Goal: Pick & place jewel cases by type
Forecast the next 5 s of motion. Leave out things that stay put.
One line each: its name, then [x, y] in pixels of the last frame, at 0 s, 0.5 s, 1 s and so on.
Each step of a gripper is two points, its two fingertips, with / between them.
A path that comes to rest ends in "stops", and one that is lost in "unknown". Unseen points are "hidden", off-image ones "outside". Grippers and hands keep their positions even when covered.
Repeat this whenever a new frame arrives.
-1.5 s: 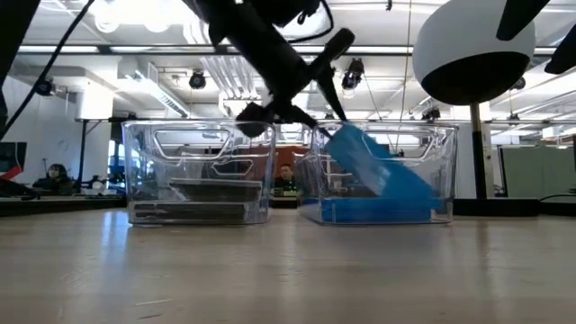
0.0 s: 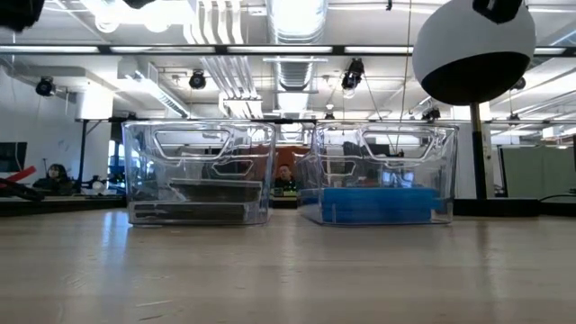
robot's left gripper: outside outside [151, 41]/[140, 24] [144, 72]/[134, 56] [129, 63]/[118, 46] [121, 40]/[108, 22] [121, 40]/[108, 23] [102, 59]/[83, 47] [139, 90]/[130, 83] [142, 97]/[134, 91] [142, 98]/[134, 92]
robot's right gripper: outside outside outside/[476, 2] [480, 20]/[459, 46] [477, 38]/[457, 62] stops

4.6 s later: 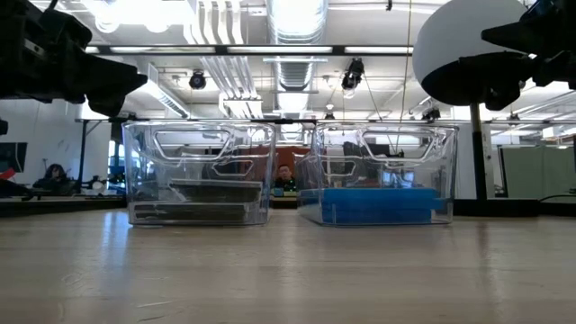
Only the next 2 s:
robot's right gripper: [478, 37]/[458, 61] [479, 38]/[459, 62] [505, 30]/[471, 52] [500, 44]/[469, 67] [500, 44]/[469, 67]

